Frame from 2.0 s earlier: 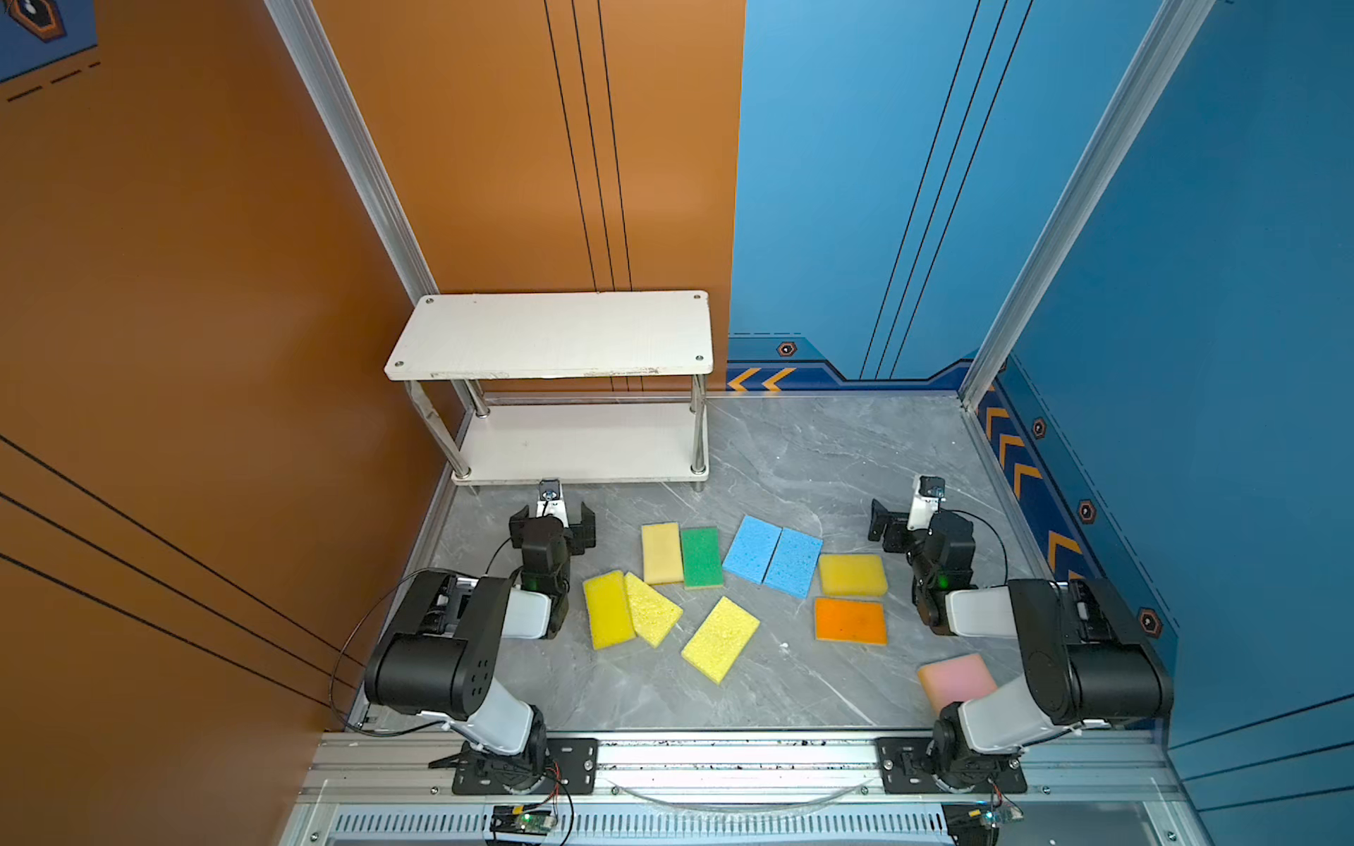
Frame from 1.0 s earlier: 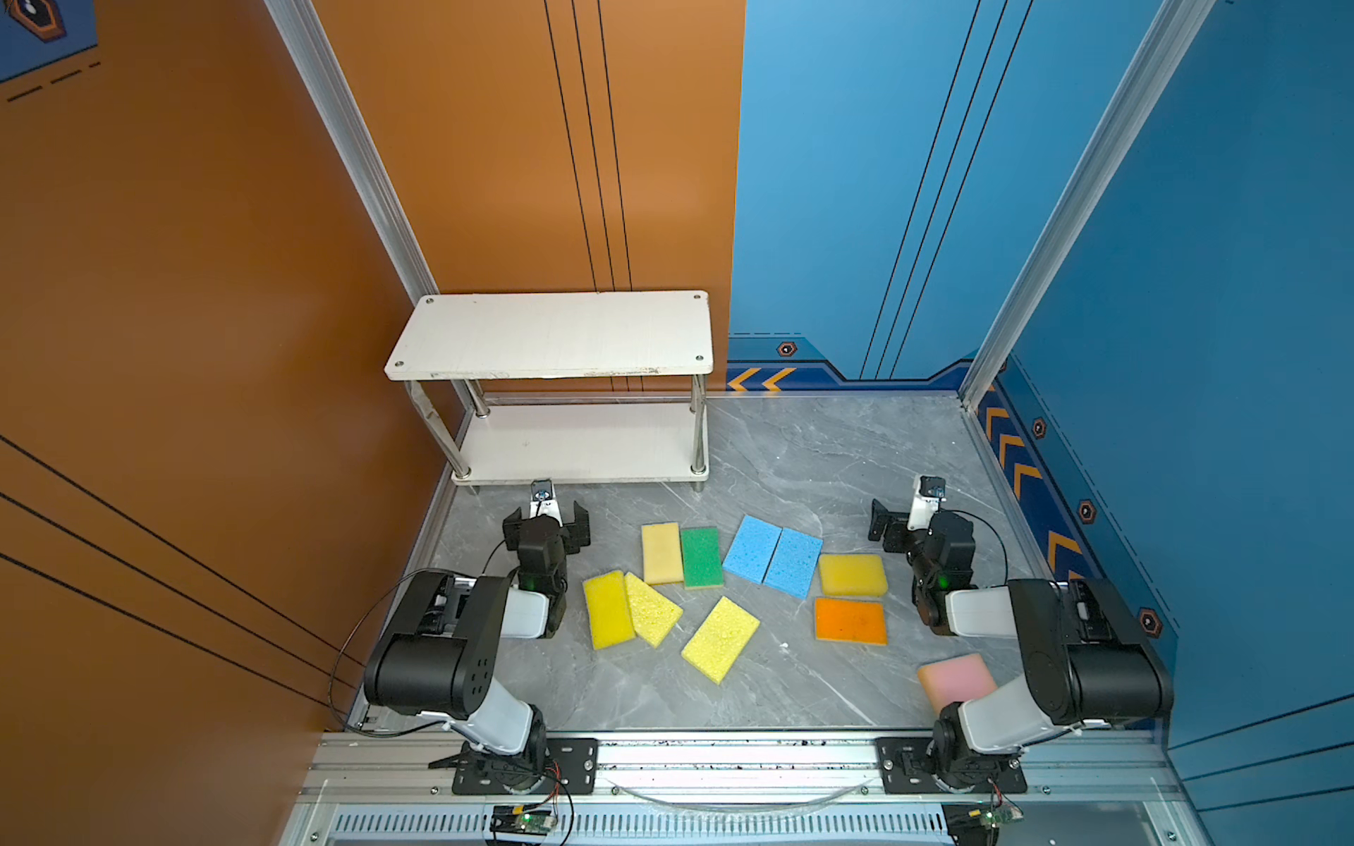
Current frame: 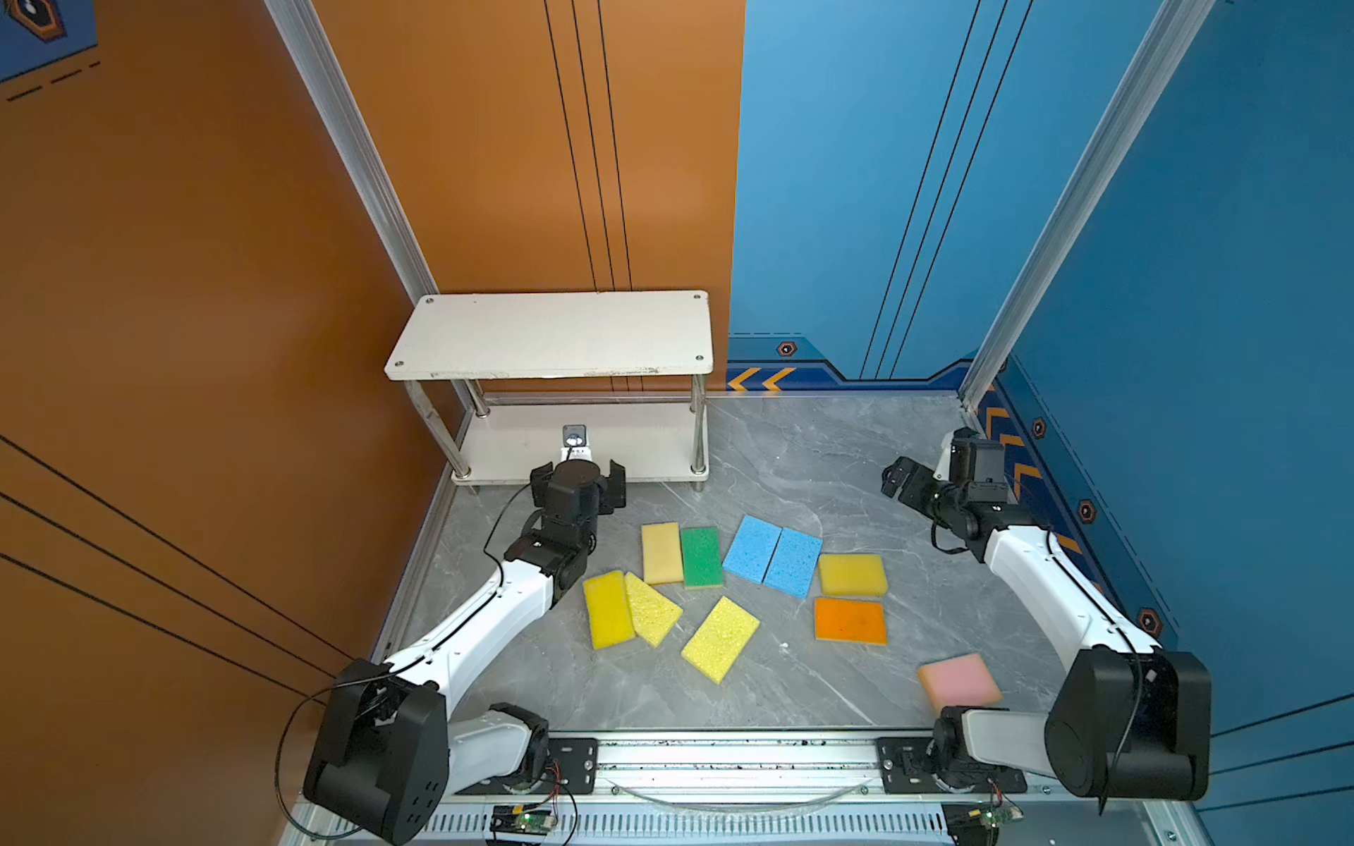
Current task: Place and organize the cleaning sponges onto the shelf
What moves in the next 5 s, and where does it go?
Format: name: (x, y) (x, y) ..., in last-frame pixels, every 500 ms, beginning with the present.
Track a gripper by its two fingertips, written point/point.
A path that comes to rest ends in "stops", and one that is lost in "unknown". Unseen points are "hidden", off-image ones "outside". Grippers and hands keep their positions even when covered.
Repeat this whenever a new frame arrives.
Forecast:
white two-tier shelf: (563, 387) (563, 387) (563, 387) (563, 387) (563, 387) (563, 387) (573, 389) (617, 401) (684, 414) (721, 415) (721, 415)
robot's left gripper: (555, 465)/(612, 463) (625, 525)/(677, 526) (641, 542)/(690, 535) (588, 536)/(631, 514) (580, 528)/(618, 503) (575, 532)/(612, 506) (568, 537)/(604, 510) (559, 540)/(595, 511) (560, 543)/(596, 514) (575, 526)/(611, 498) (579, 531)/(616, 506)
robot's right gripper: (884, 473)/(930, 497) (829, 529)/(876, 547) (757, 531)/(800, 542) (695, 474)/(734, 464) (691, 437)/(715, 429) (691, 418)/(707, 414) (702, 415)/(710, 413) (749, 426)/(754, 425) (821, 445)/(827, 445) (856, 453)/(866, 454) (861, 468)/(893, 476)

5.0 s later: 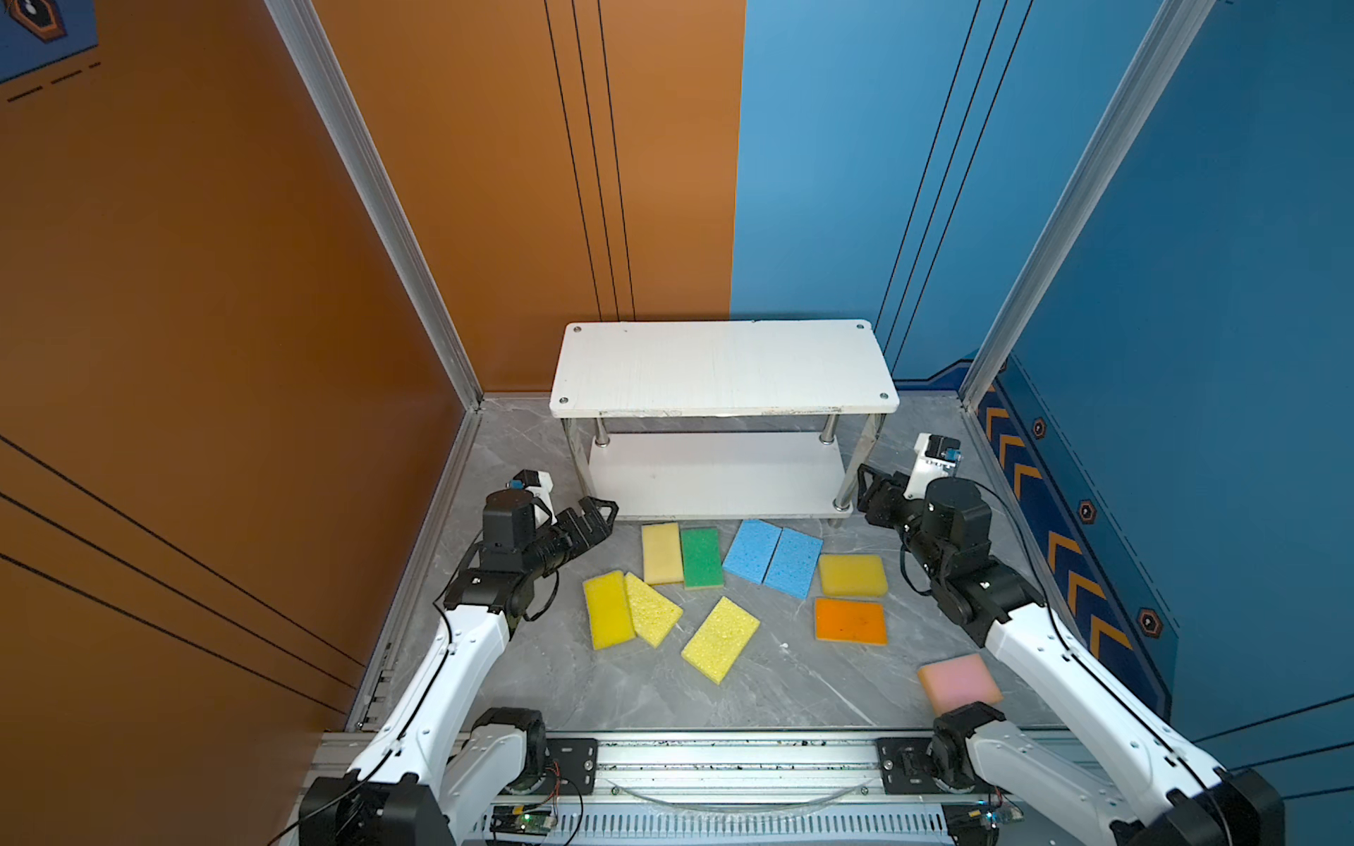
pale yellow porous sponge: (719, 639) (719, 639) (719, 639) (717, 639) (711, 639) (713, 637) (749, 560) (736, 562) (718, 566) (714, 559) (708, 550)
robot's left gripper: (579, 531)/(616, 506) (624, 595)/(667, 579) (627, 604)/(670, 588) (626, 606)/(670, 590) (622, 612)/(666, 595) (619, 610)/(662, 592) (640, 583)/(679, 569) (689, 563)/(714, 553) (706, 550)/(715, 546) (705, 532)/(706, 531) (695, 520)/(696, 519)
robot's right gripper: (861, 468)/(893, 476) (791, 602)/(823, 612) (736, 632)/(758, 647) (725, 631)/(743, 645) (728, 637)/(737, 644) (734, 634)/(735, 635) (767, 555)/(768, 555) (750, 549)/(751, 548) (734, 552)/(735, 551) (727, 551)/(741, 549) (726, 564)/(737, 562)

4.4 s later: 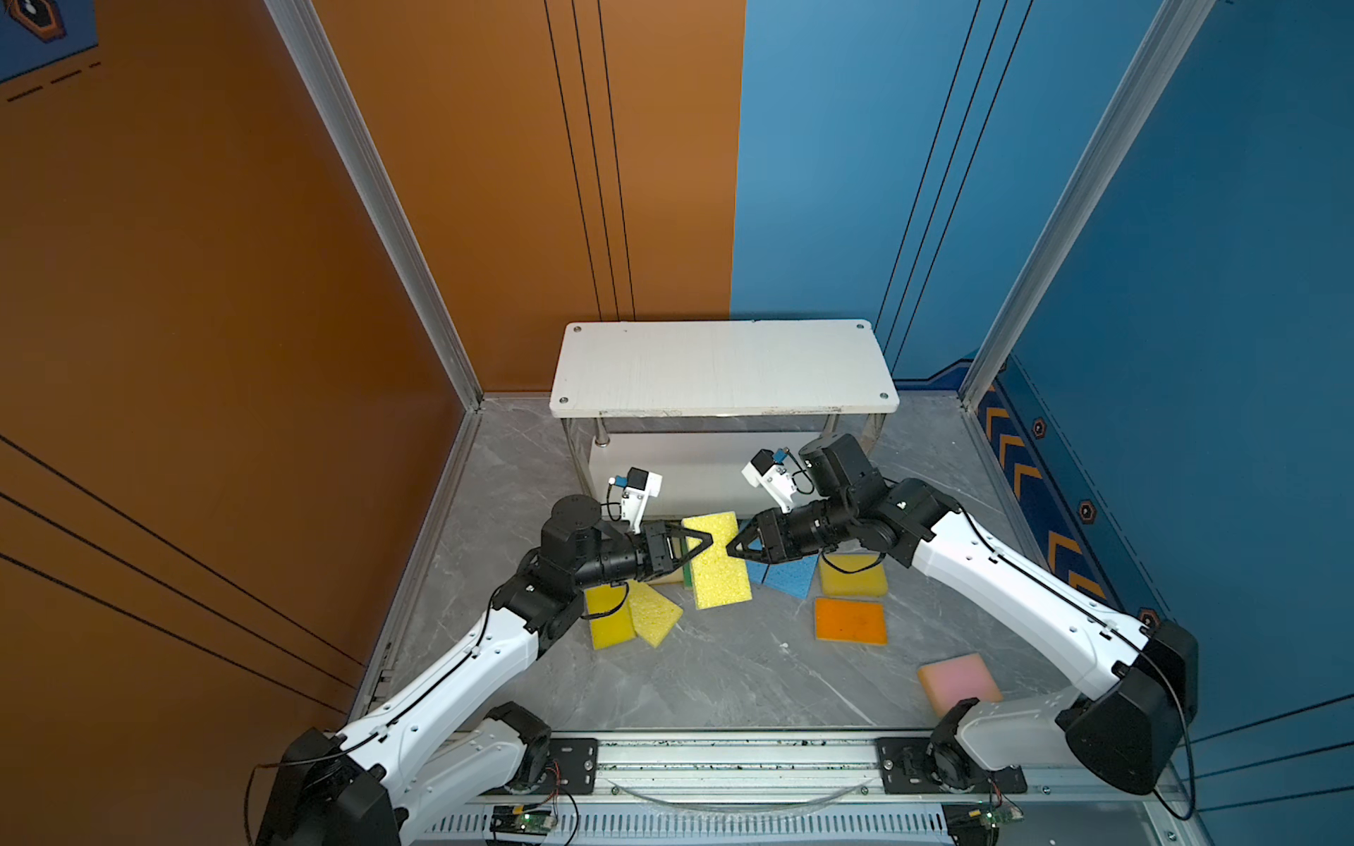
pale yellow porous sponge: (715, 560) (709, 552) (704, 544) (698, 535) (698, 535) (698, 534) (700, 532) (676, 508) (652, 483) (634, 480) (623, 482)
robot's left gripper: (708, 539)/(711, 538) (695, 521)/(697, 519) (692, 518)/(693, 516) (690, 516)/(691, 515) (689, 515)/(690, 514) (687, 514)/(688, 513) (659, 539)/(675, 523) (602, 588)/(635, 569) (568, 612)/(611, 587) (550, 617)/(593, 586) (551, 618)/(594, 586)
robot's right gripper: (728, 551)/(738, 550) (728, 560)/(740, 559) (727, 556)/(742, 555) (728, 559)/(734, 558) (720, 551)/(729, 551) (721, 553)/(722, 553) (730, 552)/(731, 552) (711, 534)/(711, 534) (672, 502)/(672, 502) (642, 492)/(643, 492) (639, 501)/(640, 502)

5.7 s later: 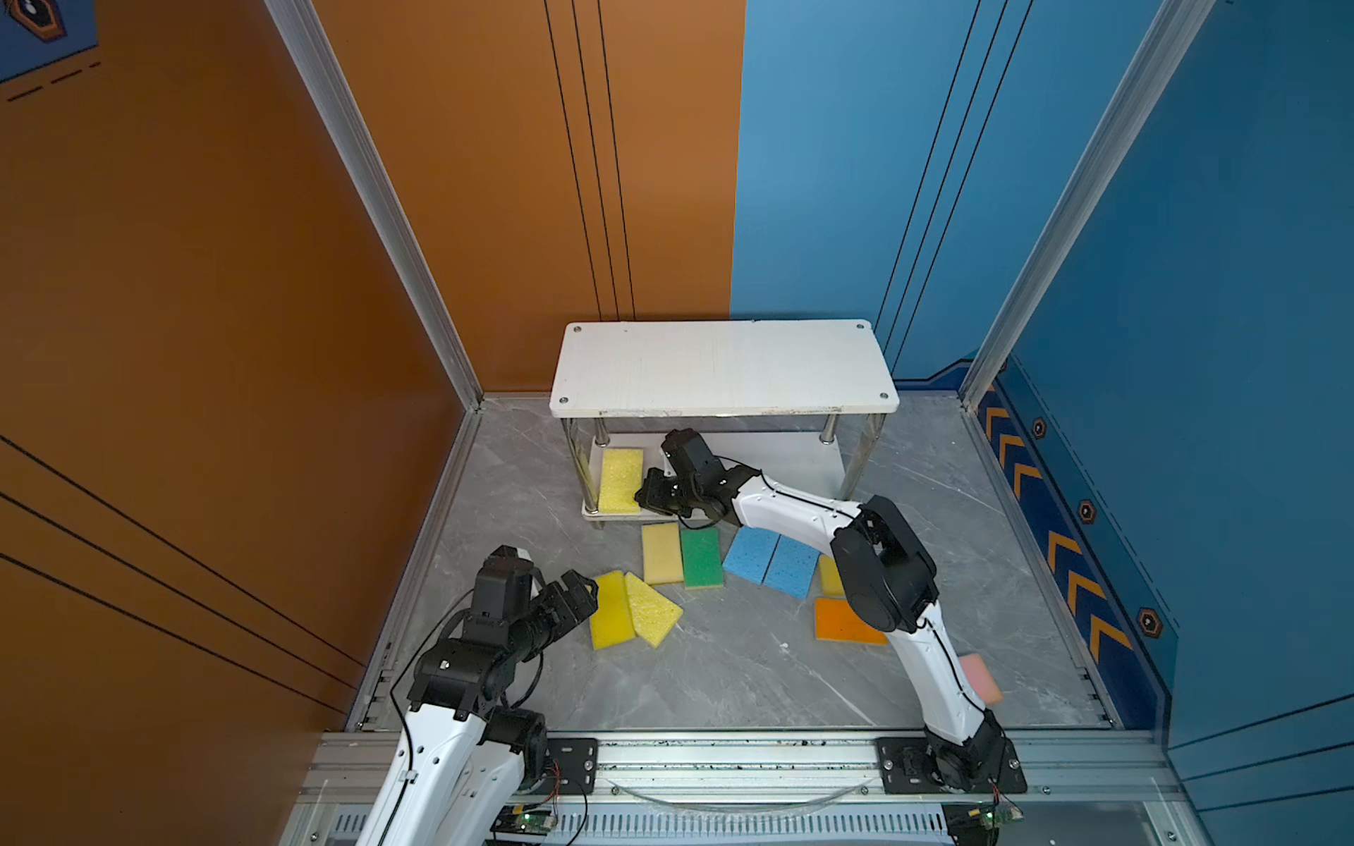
bright yellow sponge: (609, 609) (609, 609) (609, 609) (609, 609) (609, 609) (612, 607) (615, 605) (628, 596) (648, 575) (662, 567) (671, 567)
robot's left gripper: (553, 618)/(595, 586) (553, 618)/(596, 585) (554, 617)/(597, 584) (562, 623)/(601, 592) (579, 623)/(605, 602) (593, 614)/(605, 603) (600, 607)/(603, 605) (616, 597)/(617, 596) (637, 578)/(638, 576) (649, 566)/(650, 565) (659, 568)/(660, 567)
robot's right gripper: (636, 496)/(638, 496) (632, 491)/(646, 496) (651, 503)/(670, 508) (656, 572)/(677, 569) (680, 572)/(702, 569) (688, 572)/(710, 570) (689, 571)/(711, 568) (697, 560)/(718, 559) (702, 565)/(724, 564) (681, 588)/(702, 586) (677, 594)/(694, 593)

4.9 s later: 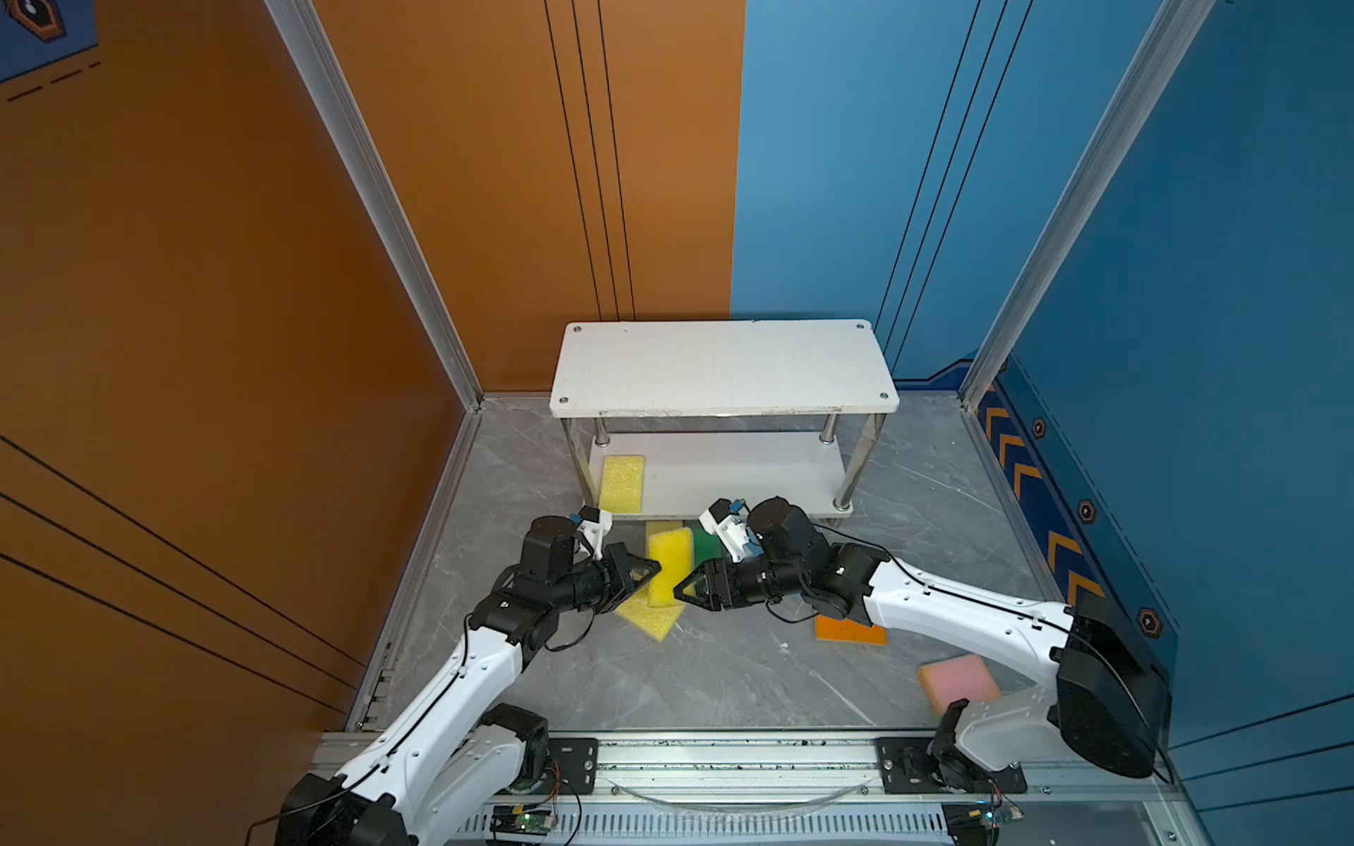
bright yellow sponge: (671, 567) (673, 567) (675, 565) (676, 563) (680, 559) (688, 549) (694, 529) (686, 500) (672, 485) stops
robot's left gripper: (658, 567)/(660, 566) (660, 566)/(661, 565) (661, 566)/(663, 564) (654, 567)/(664, 557) (647, 568)/(664, 550) (636, 574)/(663, 547) (624, 576)/(652, 548) (614, 577)/(640, 547) (606, 578)/(630, 547) stops
robot's right gripper: (675, 594)/(694, 592) (683, 592)/(693, 591) (691, 592)/(692, 591) (691, 592)/(692, 592) (693, 588)/(694, 588) (703, 576)/(704, 576) (708, 553)/(709, 553) (699, 523)/(700, 524) (681, 502)/(682, 502) (673, 501)/(674, 501) (670, 499)/(683, 504)

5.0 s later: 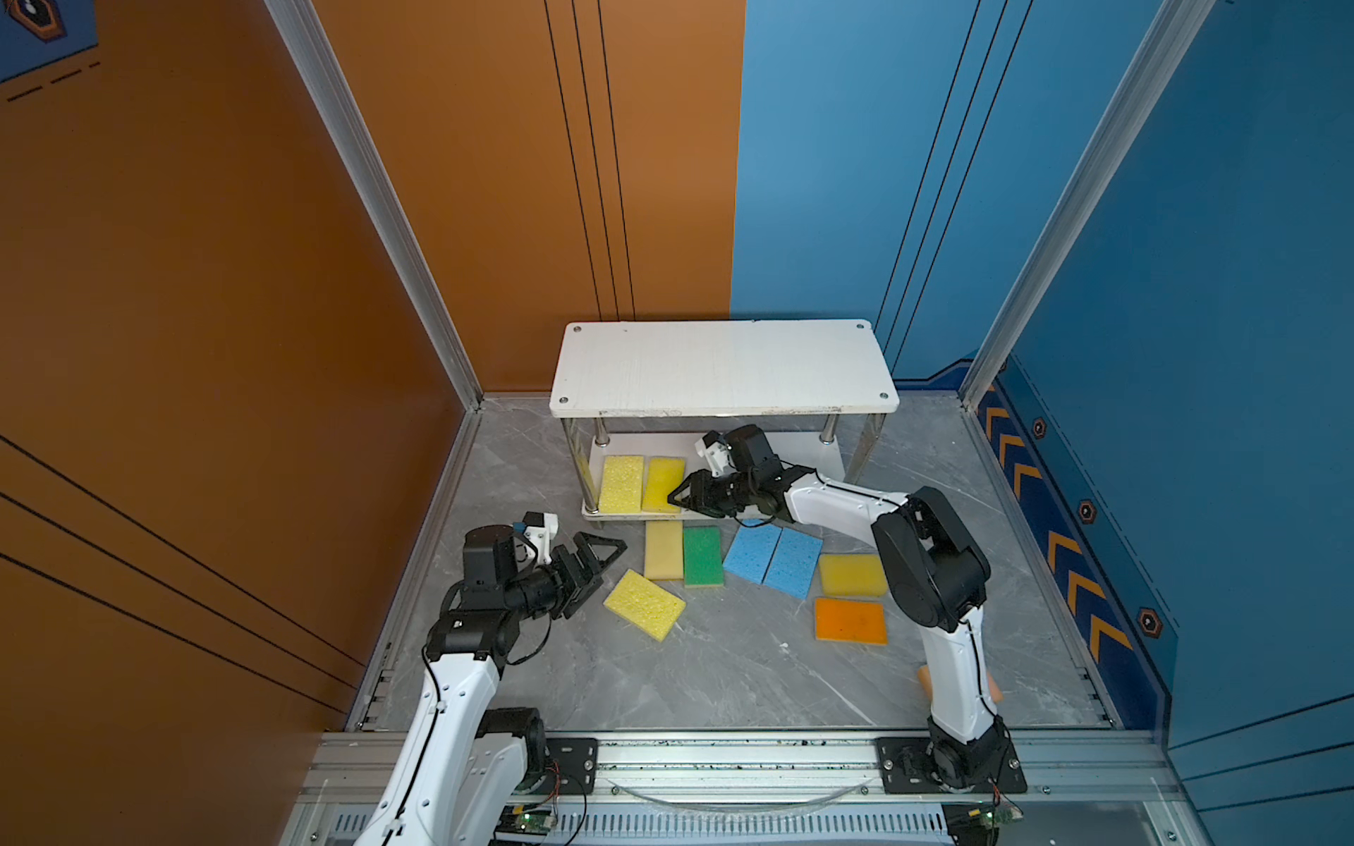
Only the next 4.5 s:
pale yellow porous sponge: (645, 605) (645, 605) (645, 605) (645, 605) (645, 605) (645, 605) (645, 605) (646, 605) (654, 599) (669, 586)
robot's left gripper: (602, 577)/(624, 545) (602, 581)/(624, 548) (602, 585)/(624, 552) (602, 588)/(624, 555) (605, 620)/(635, 589) (604, 628)/(630, 604) (614, 622)/(634, 604) (623, 614)/(628, 611) (625, 609)/(627, 608) (647, 587)/(648, 586)
robot's right gripper: (670, 499)/(683, 503) (675, 487)/(691, 492) (665, 475)/(681, 480) (668, 477)/(686, 482) (677, 505)/(697, 506) (690, 531)/(711, 530) (698, 540)/(720, 538) (696, 543)/(718, 541) (696, 552)/(718, 549) (689, 595)/(711, 586)

